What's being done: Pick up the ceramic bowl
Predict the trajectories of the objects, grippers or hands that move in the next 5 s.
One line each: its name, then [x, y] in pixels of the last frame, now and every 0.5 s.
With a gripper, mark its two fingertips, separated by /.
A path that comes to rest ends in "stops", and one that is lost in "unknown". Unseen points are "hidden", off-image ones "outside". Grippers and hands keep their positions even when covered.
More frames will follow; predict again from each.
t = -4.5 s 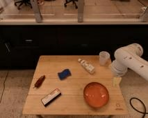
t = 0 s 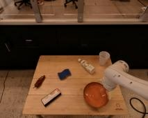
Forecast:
robot's right gripper: [109, 98]/[99, 83] [109, 100]/[98, 85] [108, 101]/[98, 86] stops

